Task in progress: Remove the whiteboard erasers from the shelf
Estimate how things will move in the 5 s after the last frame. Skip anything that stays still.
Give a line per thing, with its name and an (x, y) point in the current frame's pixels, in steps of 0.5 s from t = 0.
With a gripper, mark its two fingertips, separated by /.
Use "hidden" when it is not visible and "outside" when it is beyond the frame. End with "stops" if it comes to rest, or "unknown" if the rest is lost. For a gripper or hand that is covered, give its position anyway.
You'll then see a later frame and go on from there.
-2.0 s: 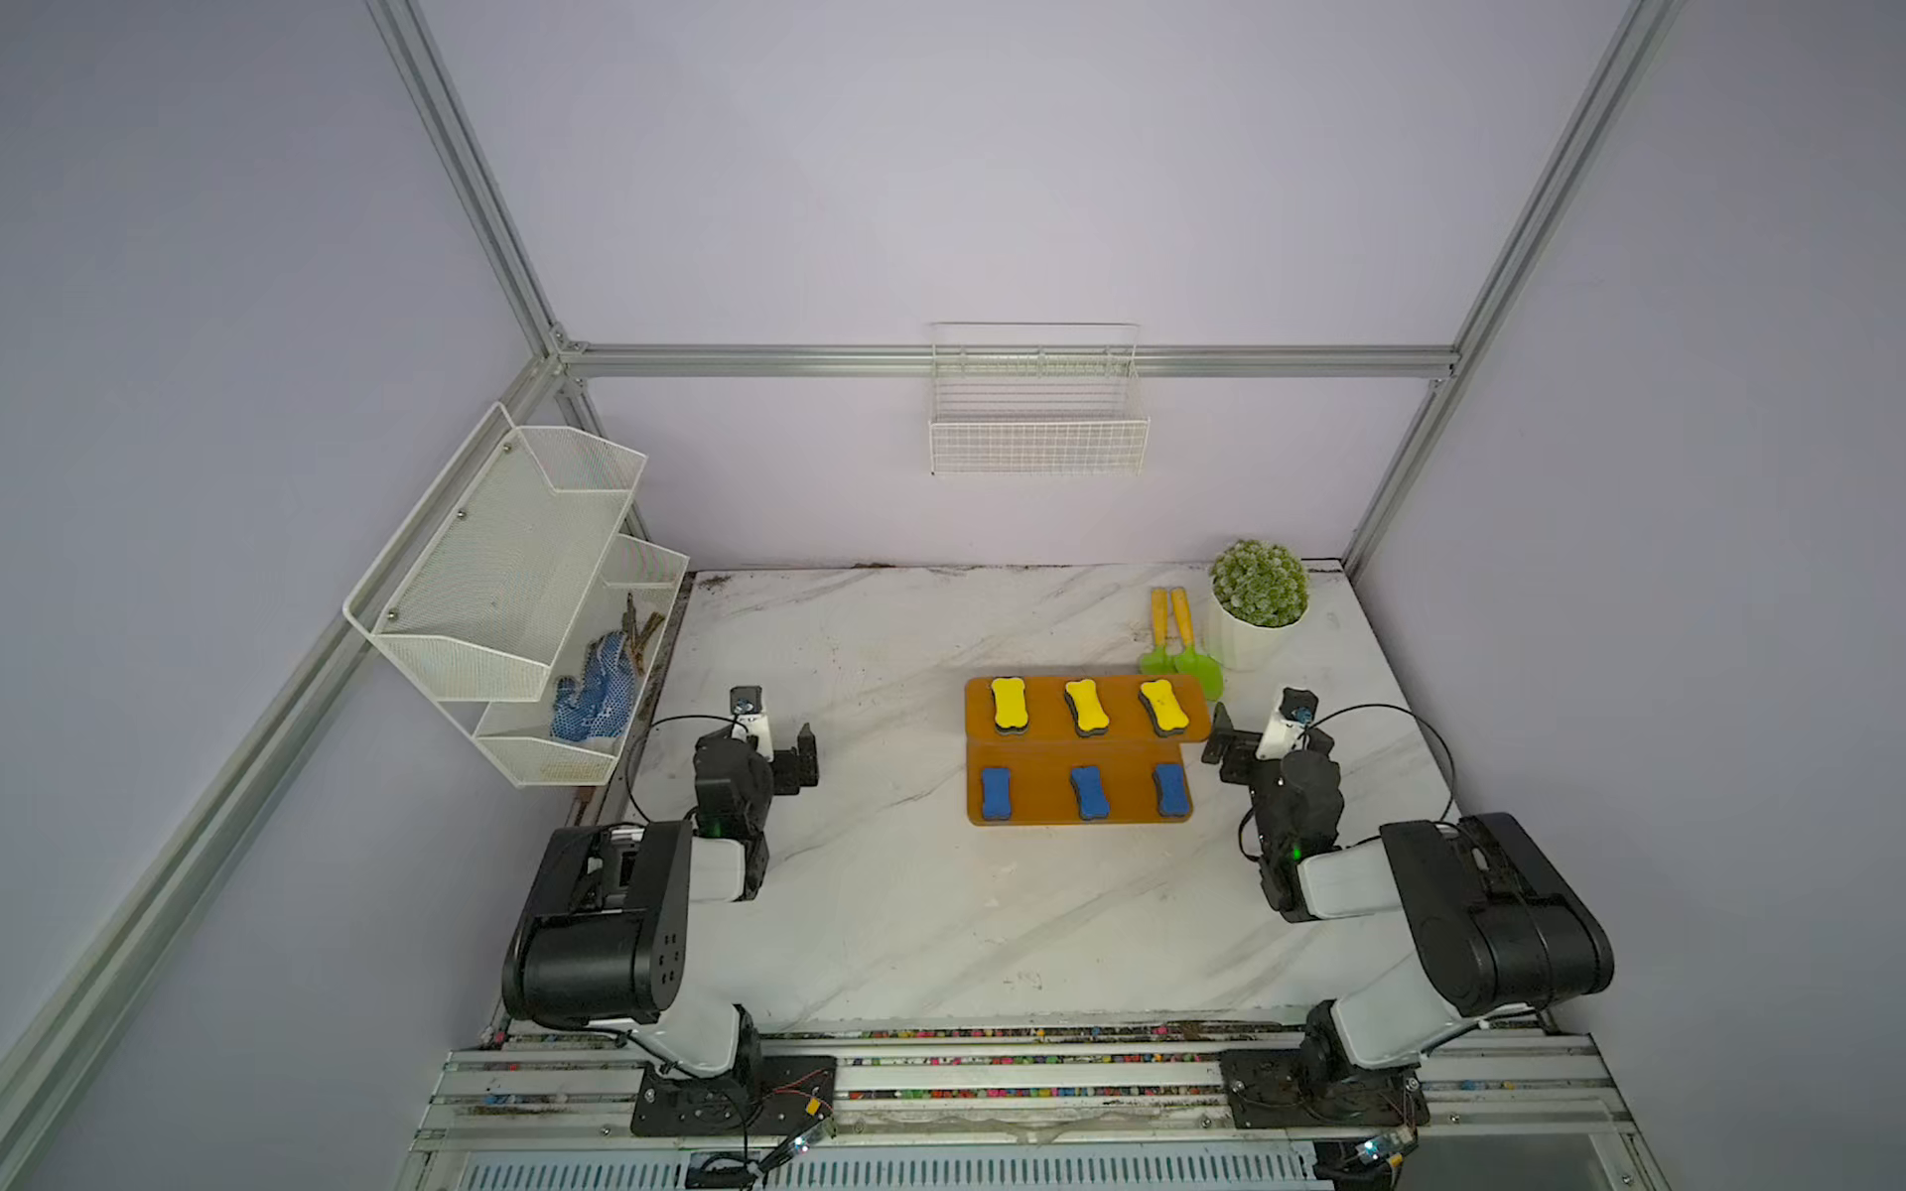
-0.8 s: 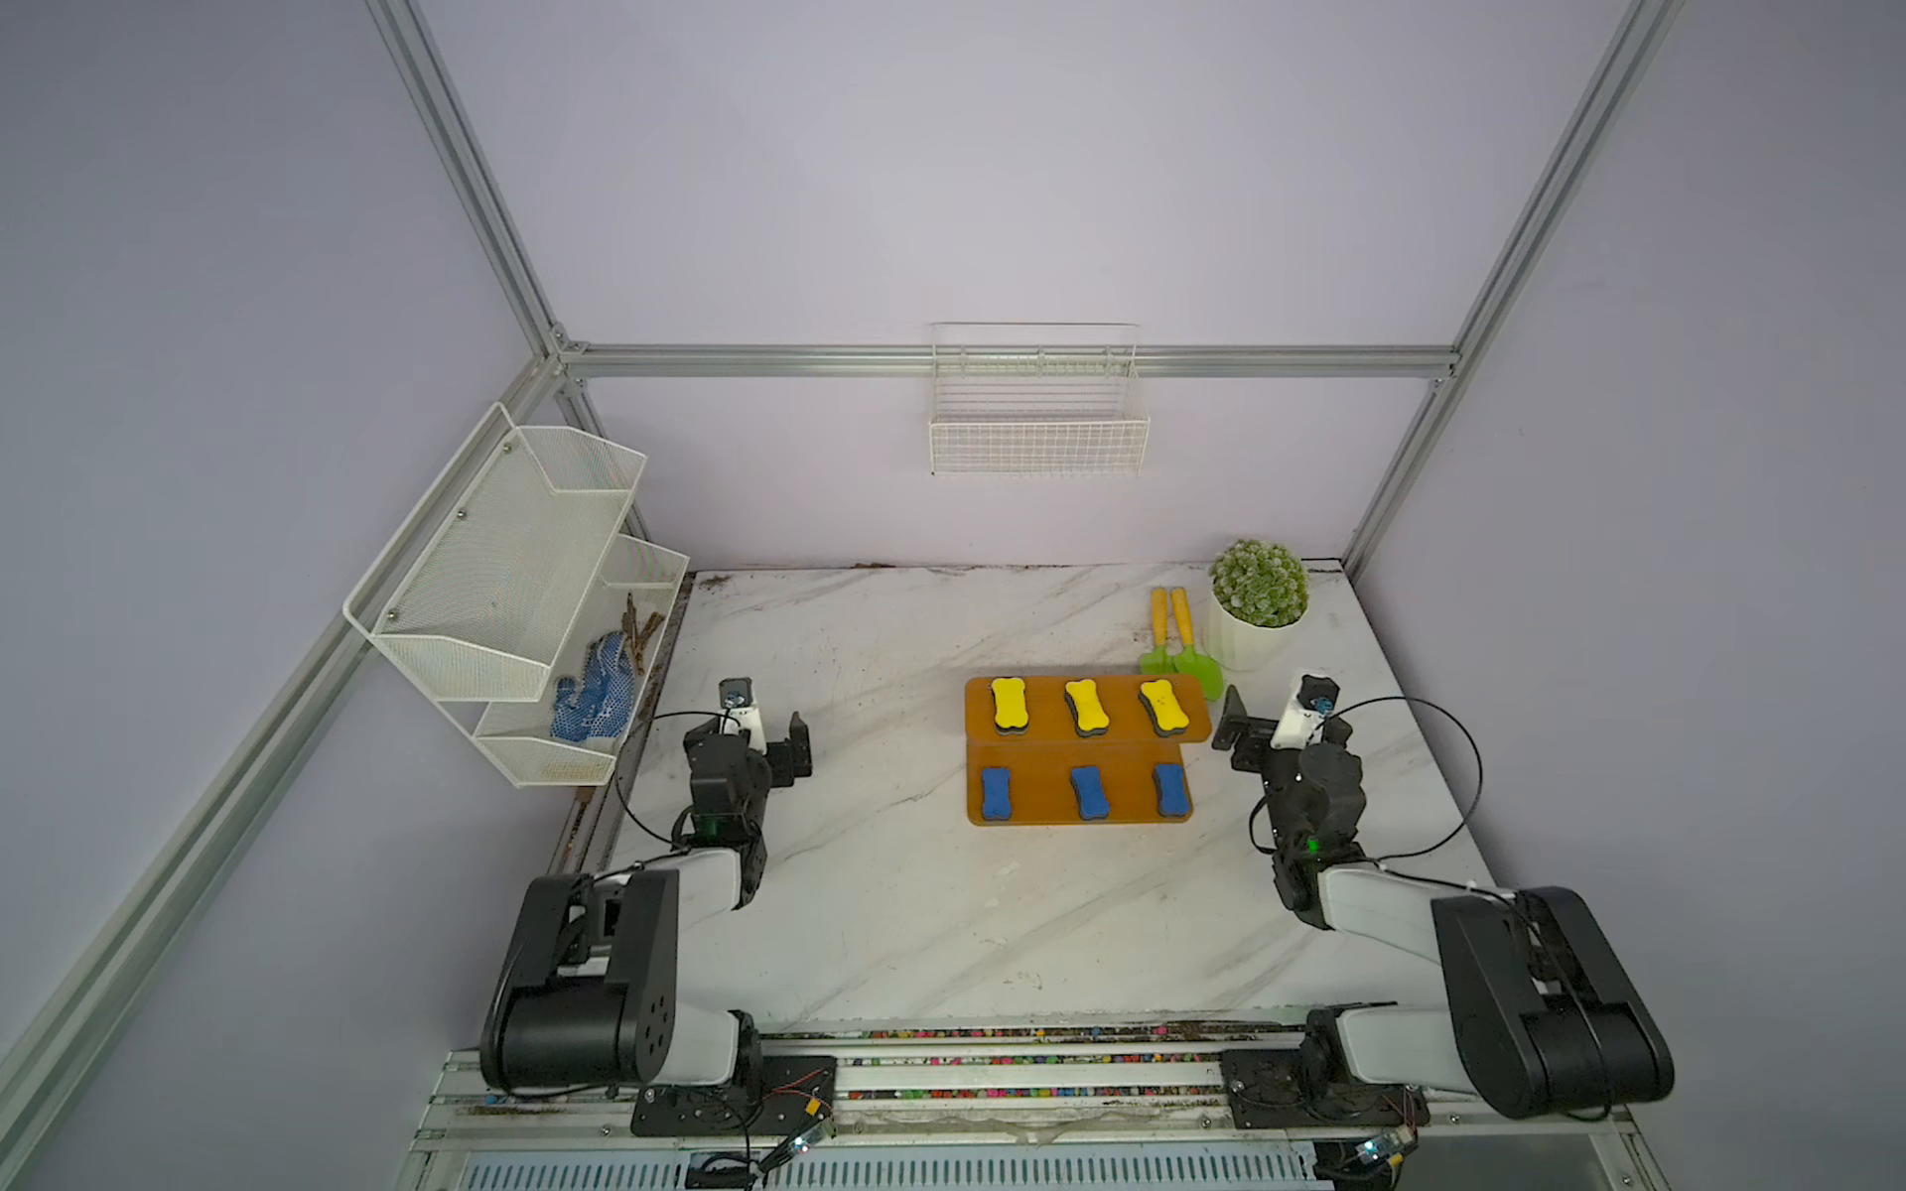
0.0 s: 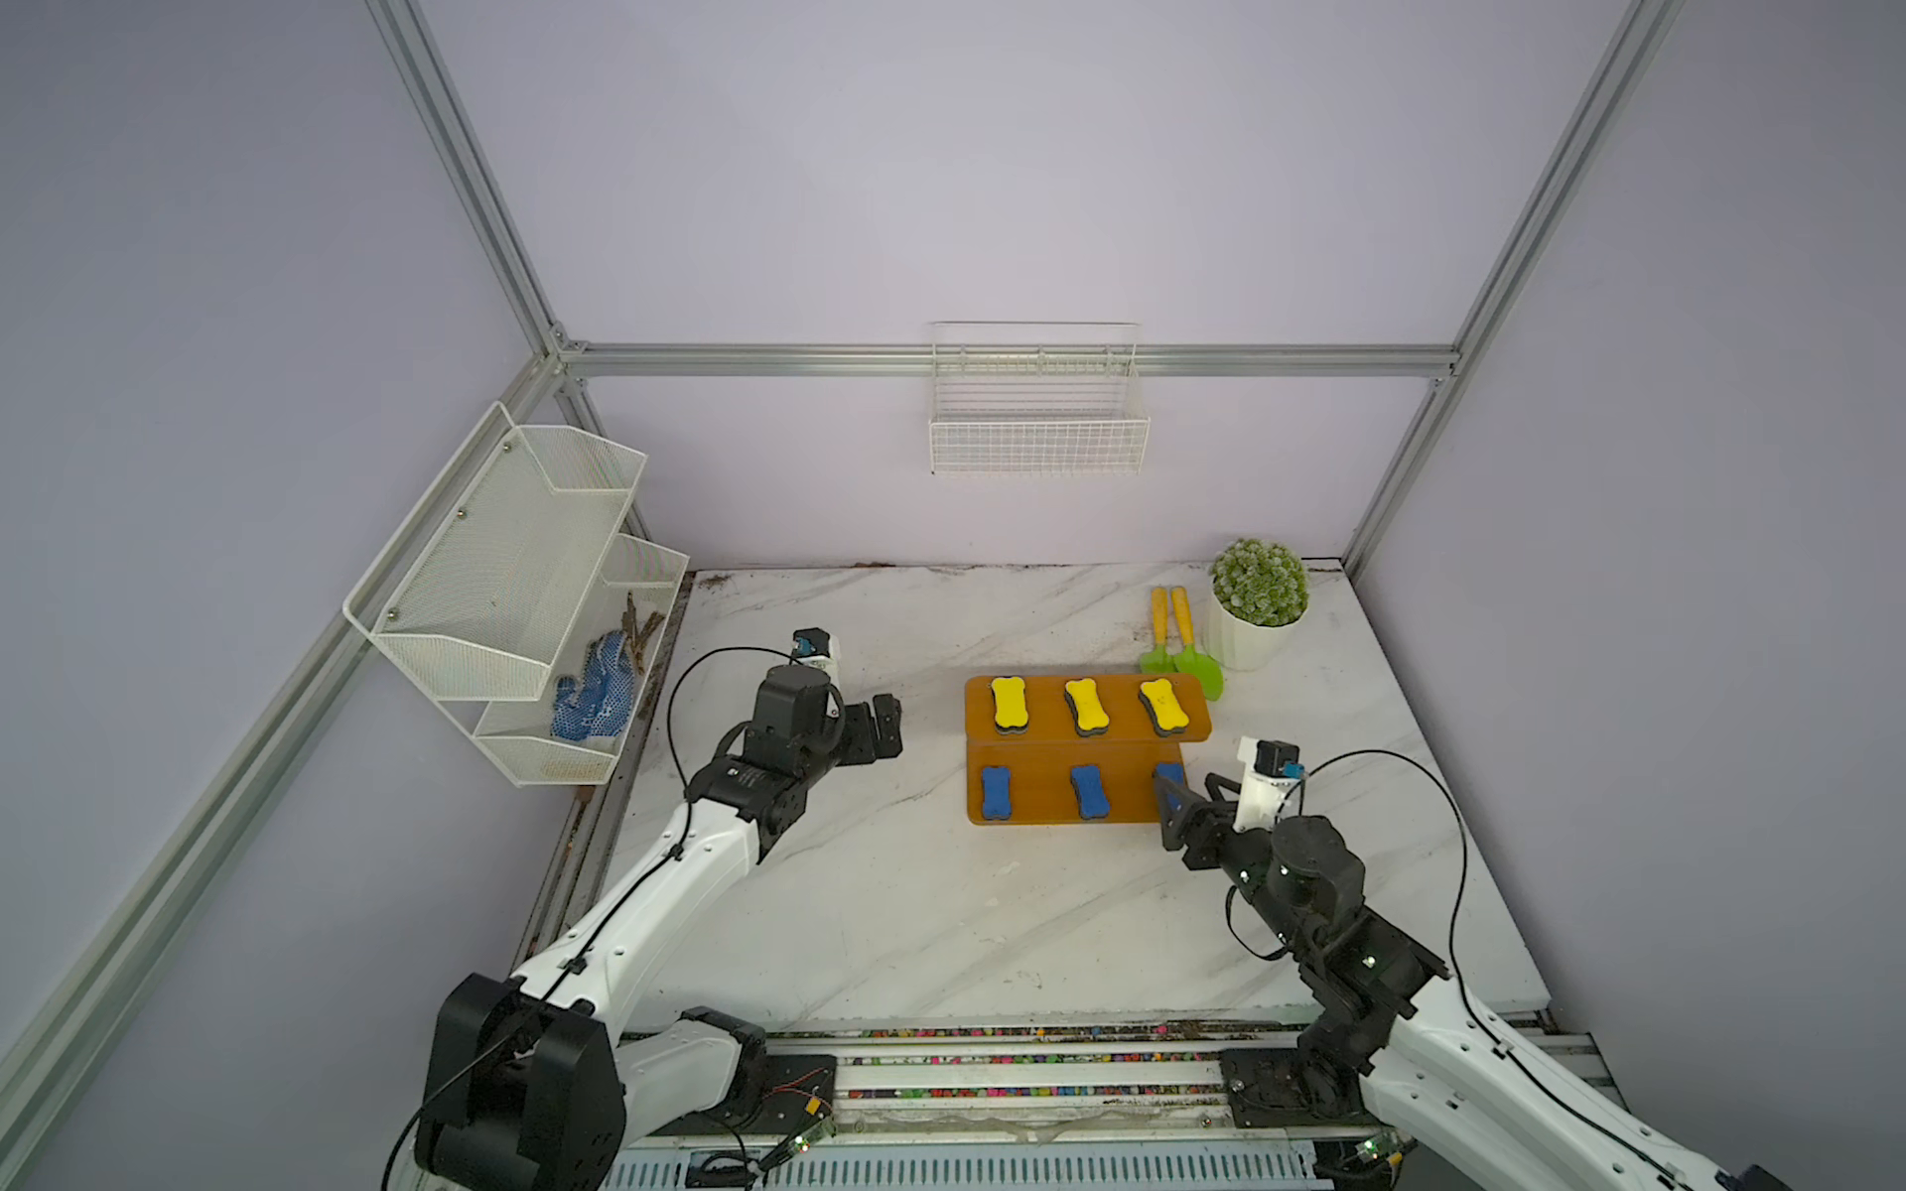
yellow eraser: (1164, 706) (1164, 706) (1164, 706) (1164, 706) (1164, 706) (1167, 706) (1170, 739) (999, 869) hidden hidden (977, 971)
robot's left gripper: (824, 714)/(898, 708) (852, 725)/(921, 718) (852, 734)/(922, 726) (852, 737)/(923, 729) (849, 736)/(920, 729) (837, 730)/(909, 721) (832, 732)/(905, 721) (789, 729)/(866, 712) (761, 748)/(838, 725) stops
robot's right gripper: (1157, 780)/(1205, 778) (1152, 684)/(1205, 681) (1145, 704)/(1193, 696) (1145, 711)/(1185, 703) (1151, 713)/(1185, 707) (1156, 714)/(1183, 710) (1155, 745)/(1181, 744) (980, 894)/(1006, 887) (932, 944)/(956, 938) (987, 970)/(1012, 967) (974, 980)/(998, 976)

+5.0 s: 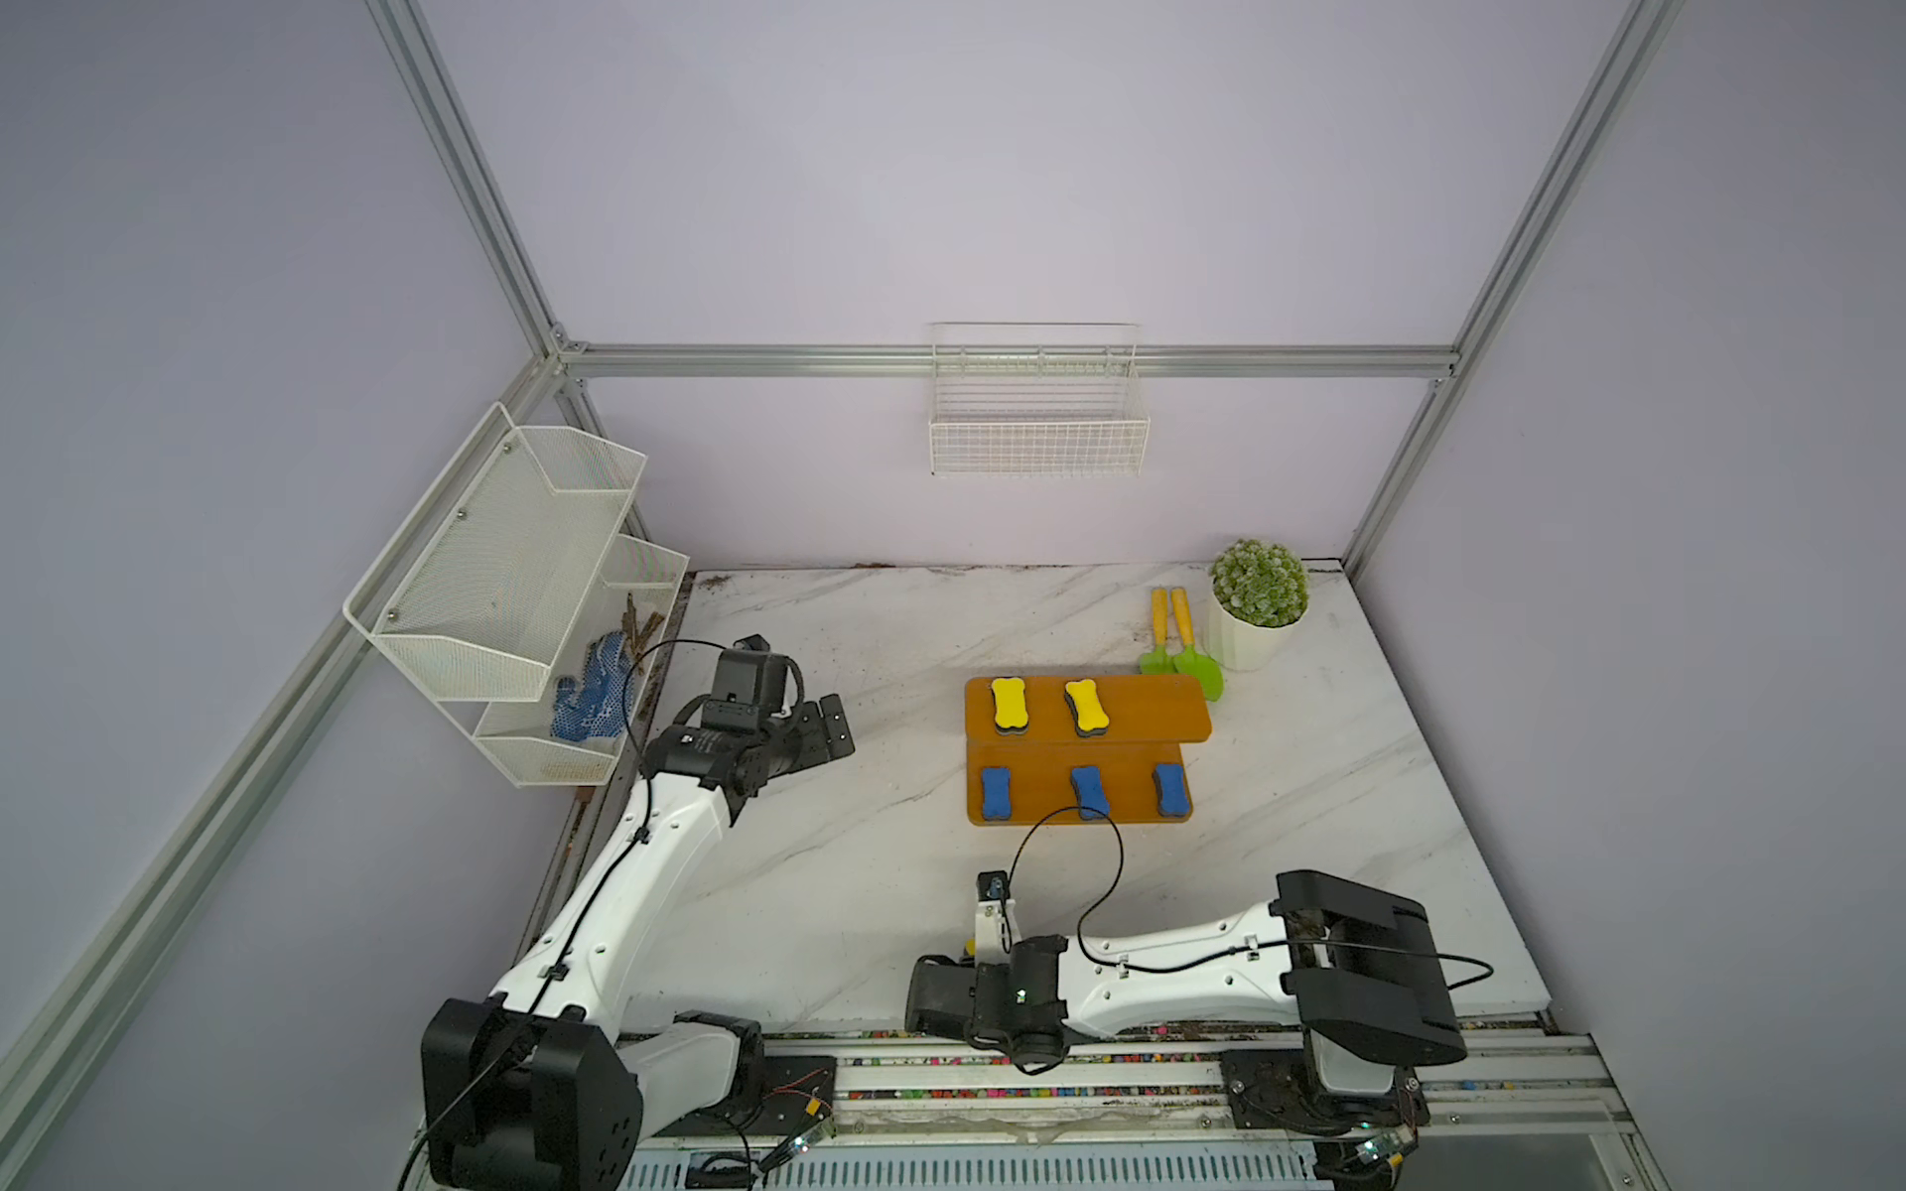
robot's left gripper: (766, 748)/(843, 725) (766, 748)/(842, 726) (766, 748)/(842, 726) (768, 747)/(844, 727) (806, 717)/(879, 702) (828, 713)/(898, 699) (821, 714)/(890, 698) (818, 716)/(887, 700) (810, 714)/(880, 698) stops
robot's right gripper: (973, 980)/(998, 976) (958, 992)/(993, 983) (948, 998)/(987, 986) (955, 984)/(995, 971) (1007, 764)/(1044, 755) (1075, 675)/(1113, 664) (1064, 701)/(1103, 687) (1073, 718)/(1107, 708) (1087, 713)/(1113, 709) (1016, 952)/(1042, 945) (1021, 979)/(1049, 977)

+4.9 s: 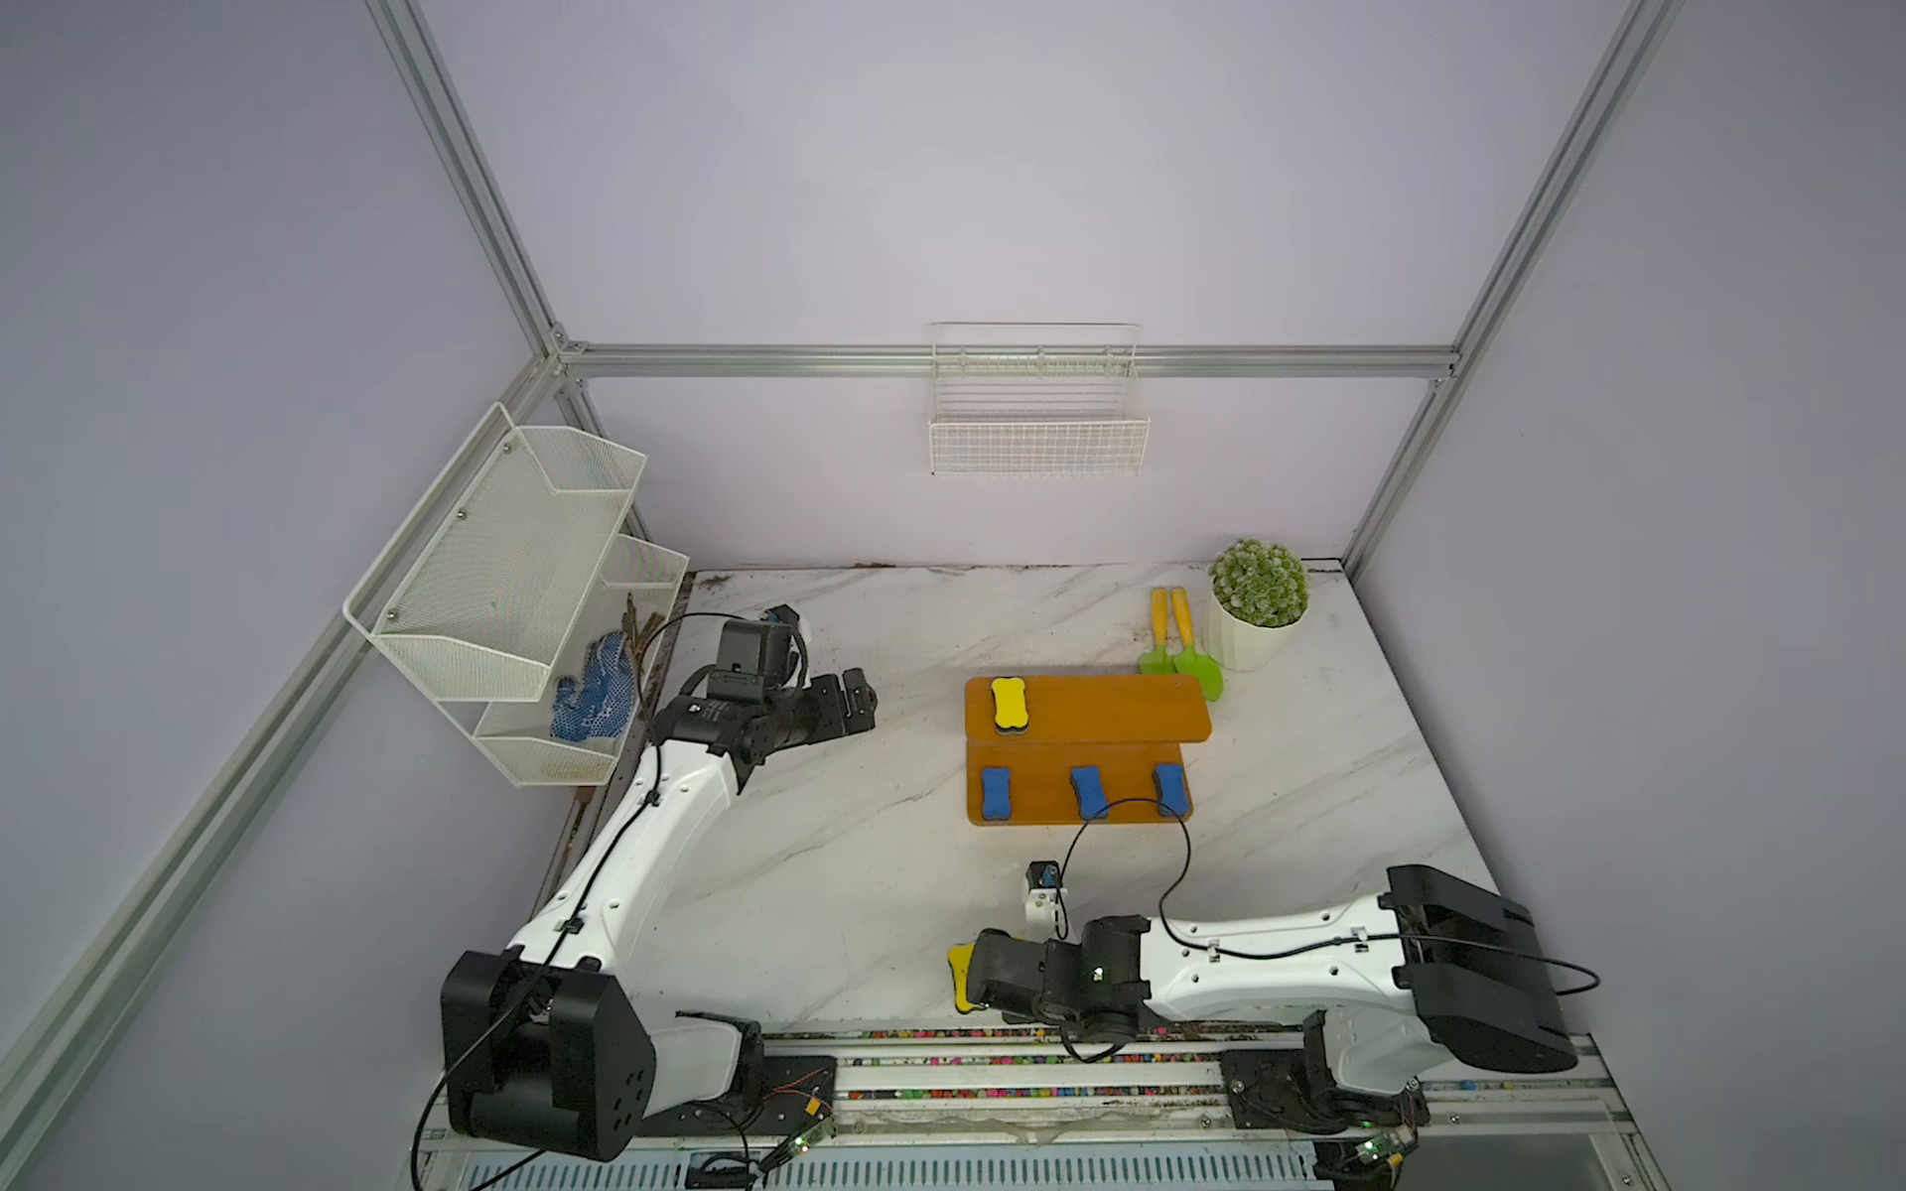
yellow eraser: (1010, 703) (1010, 703) (1010, 703) hidden hidden hidden hidden hidden hidden (905, 986) (905, 986)
robot's left gripper: (803, 716)/(874, 699) (803, 721)/(874, 704) (805, 721)/(876, 705) (815, 711)/(885, 695) (802, 714)/(872, 695) (797, 713)/(868, 693) (776, 711)/(847, 688) (764, 725)/(836, 700) (763, 722)/(836, 697) (792, 722)/(866, 704) (887, 741)/(946, 725)
robot's right gripper: (1013, 974)/(1041, 972) (1021, 980)/(1055, 978) (997, 936)/(1041, 932) (1003, 713)/(1046, 710) (984, 701)/(1028, 692) (993, 709)/(1023, 703) (936, 822)/(963, 814) (907, 980)/(935, 971) (890, 992)/(927, 981) (906, 936)/(946, 922) (1000, 863)/(1048, 845)

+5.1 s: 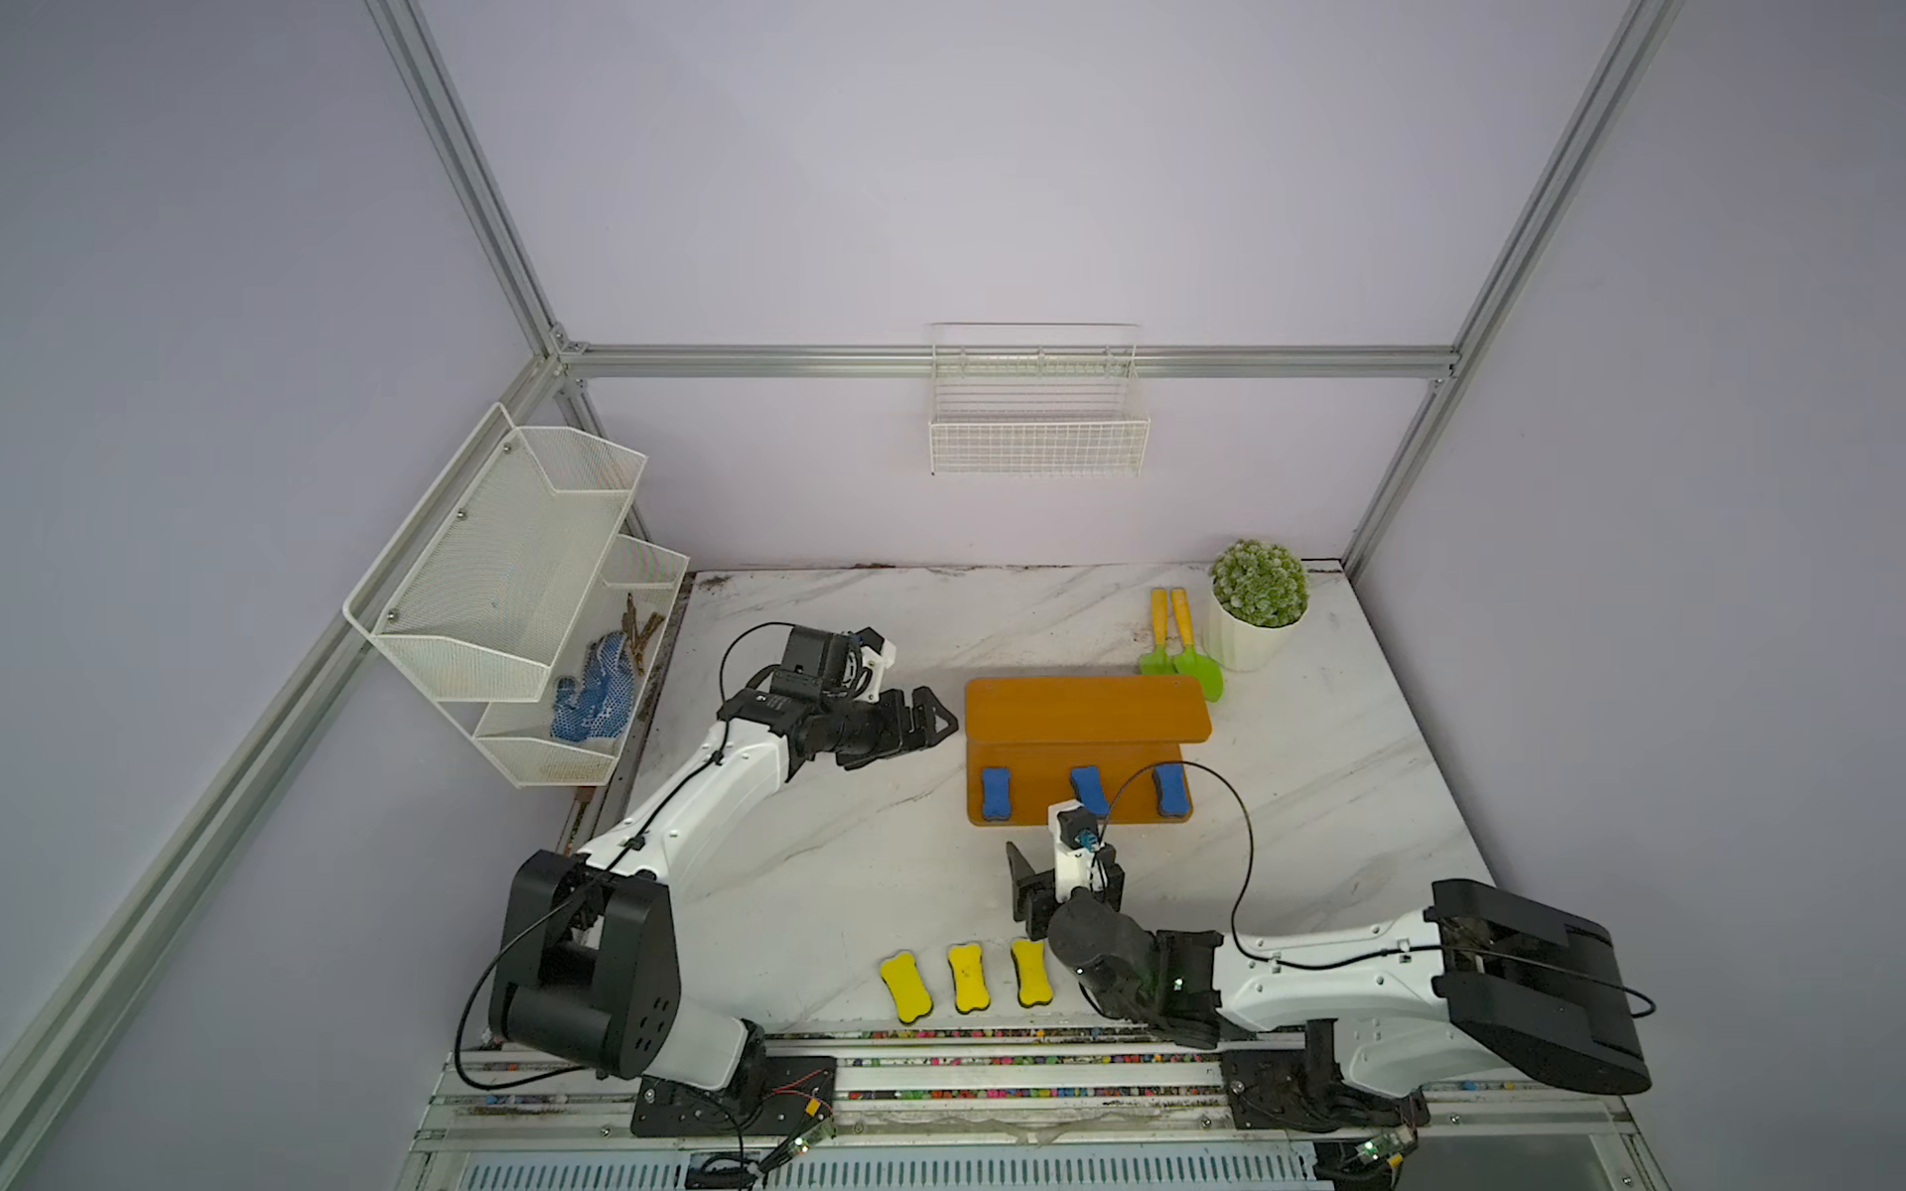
blue eraser: (995, 792) (995, 792) (995, 792) (996, 793) (1007, 801) (1030, 813) stops
blue eraser: (1170, 789) (1170, 789) (1170, 789) (1171, 788) (1176, 777) (1182, 750) stops
robot's right gripper: (1009, 845)/(1062, 829) (1106, 779)/(1153, 781) (1200, 726)/(1233, 751) (1173, 722)/(1201, 745) (1165, 704)/(1193, 724) (1152, 686)/(1185, 699) (1041, 848)/(1082, 818) (1035, 859)/(1071, 833) (1022, 835)/(1060, 811) stops

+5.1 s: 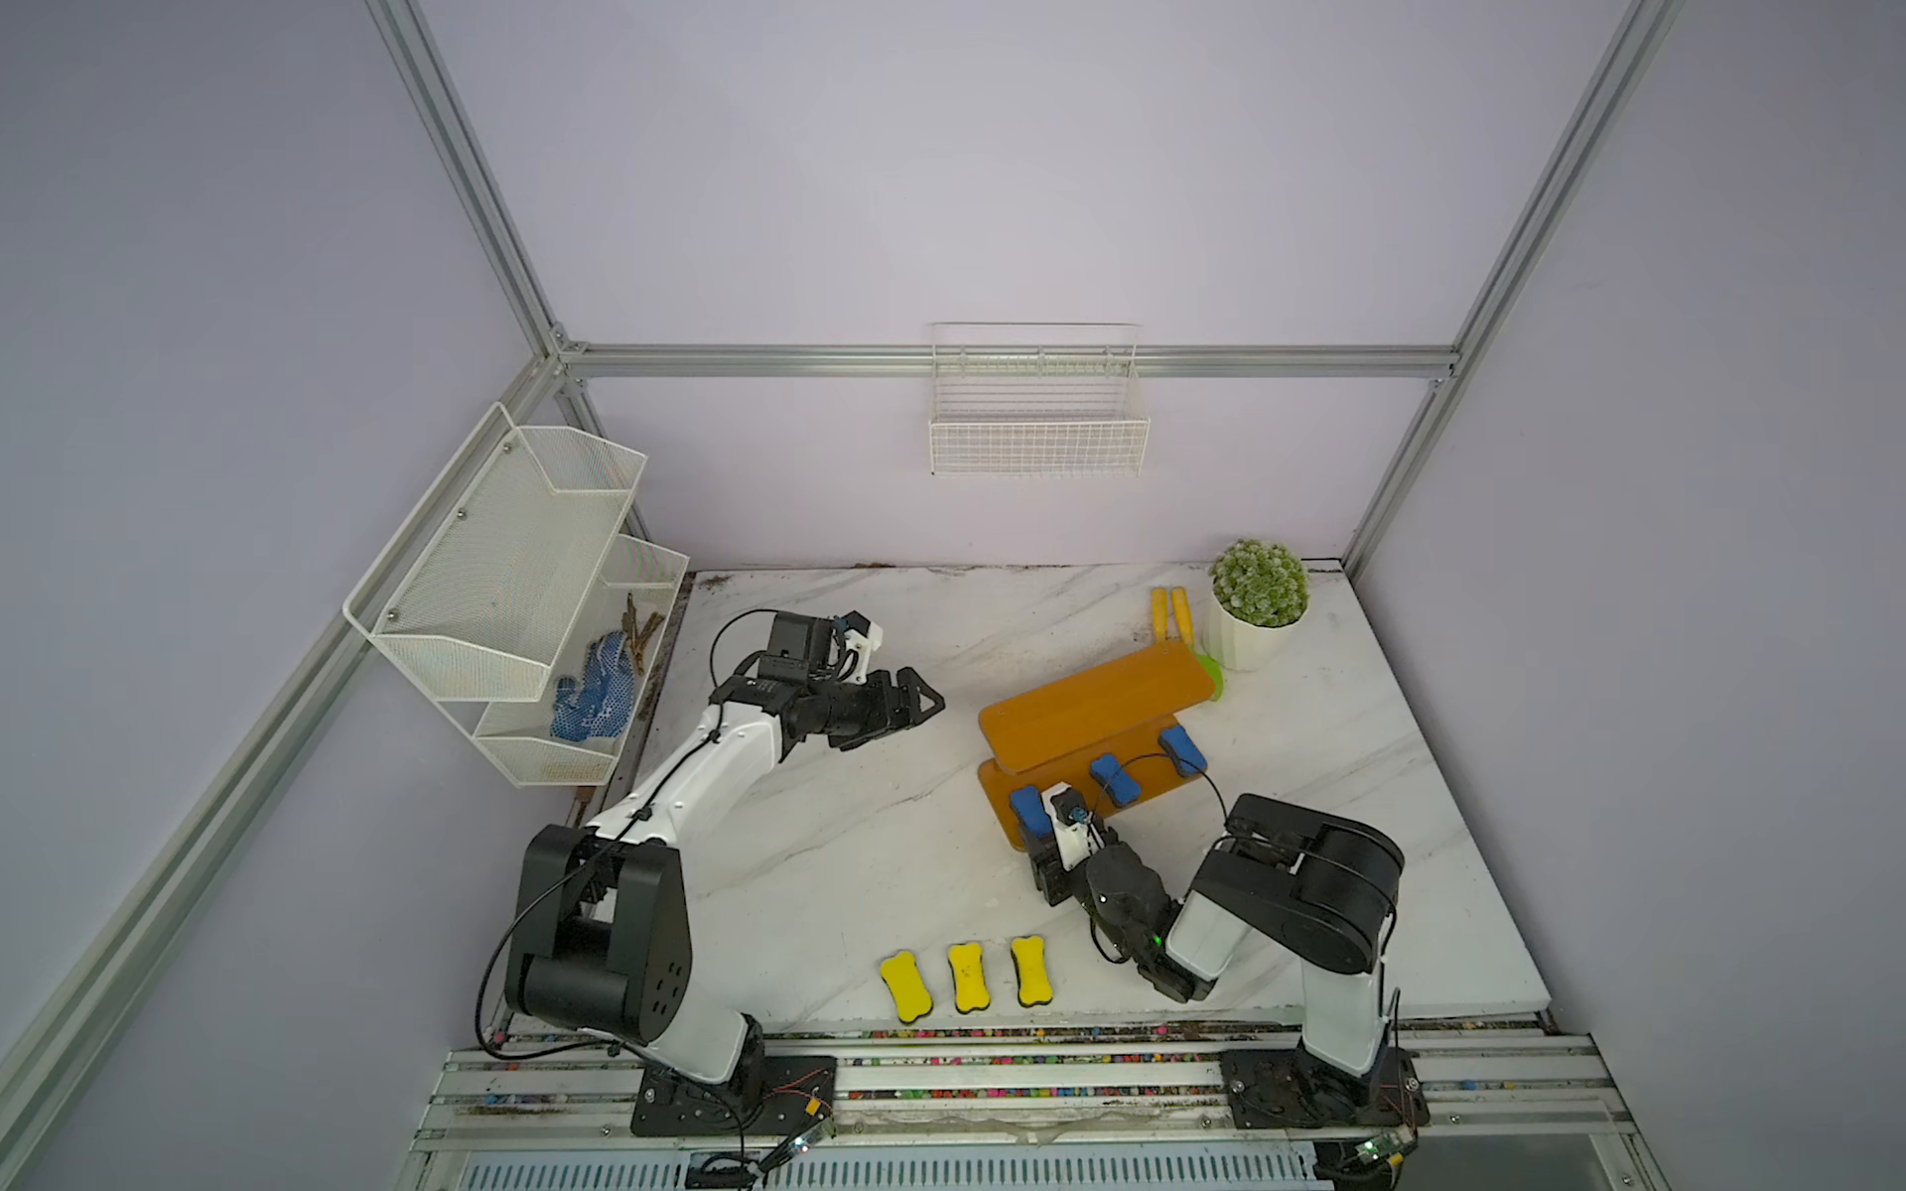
blue eraser: (1030, 813) (1031, 811) (1039, 820) (1064, 879) (1095, 947) (1106, 959) stops
robot's right gripper: (1021, 829)/(1055, 808) (1023, 828)/(1050, 811) (1029, 826)/(1051, 813) (1058, 903)/(1083, 891) (1090, 961)/(1118, 953) (1086, 976)/(1131, 966) (1081, 961)/(1136, 953) (1122, 861)/(1171, 856) (1098, 794)/(1142, 781) (1101, 775)/(1148, 768) (1098, 787)/(1141, 783)

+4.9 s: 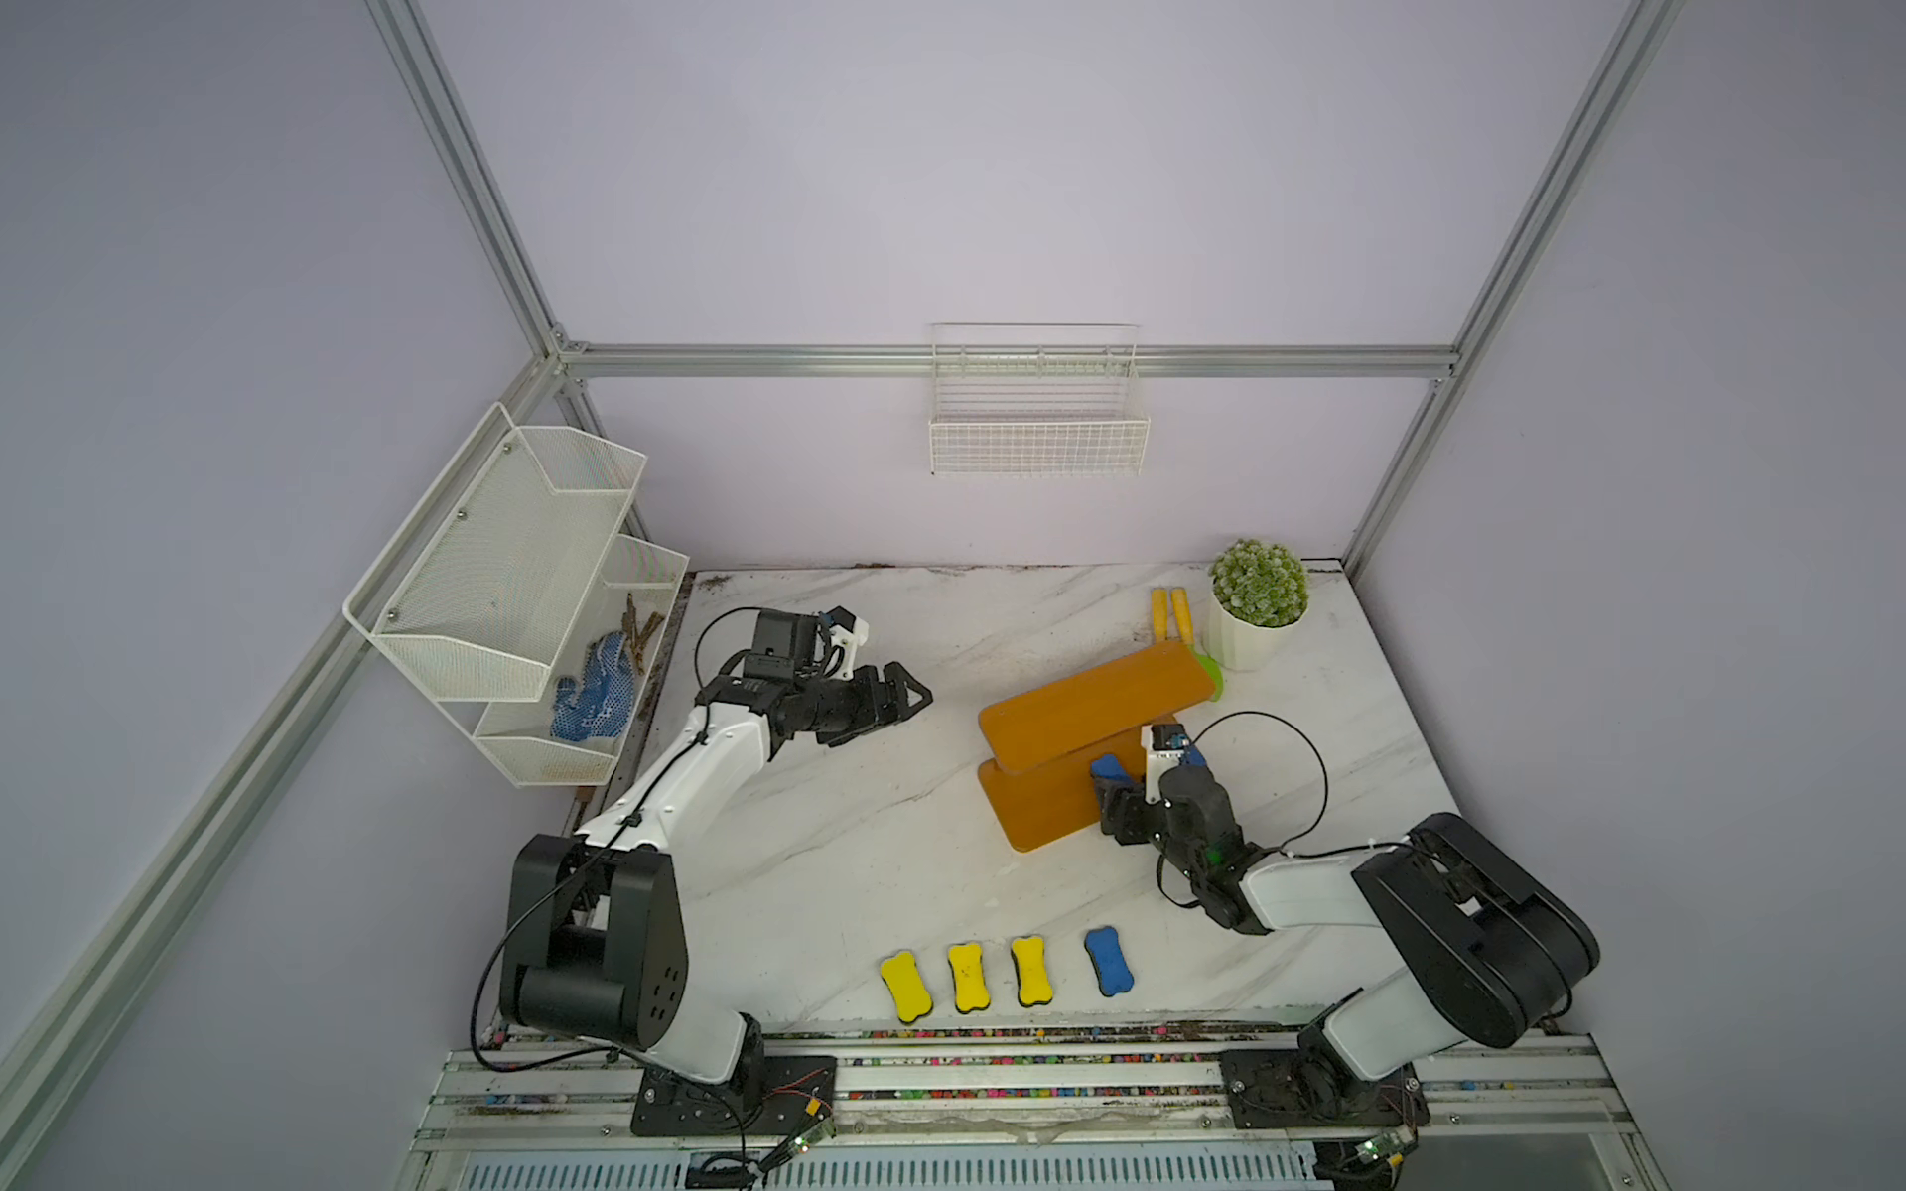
blue eraser: (1114, 780) (1108, 780) (1105, 779) (1105, 777) (1104, 777) (1102, 777) (1109, 783) (1125, 805) (1155, 893) (1166, 938) (1170, 956)
robot's right gripper: (1098, 783)/(1142, 779) (1096, 781)/(1136, 777) (1090, 768)/(1135, 761) (1100, 787)/(1141, 783) (1084, 803)/(1119, 796) (1085, 784)/(1126, 778) (1091, 785)/(1124, 781) (1113, 800)/(1143, 798) (1152, 912)/(1186, 911) (1162, 959)/(1201, 957) (1147, 904)/(1192, 906)

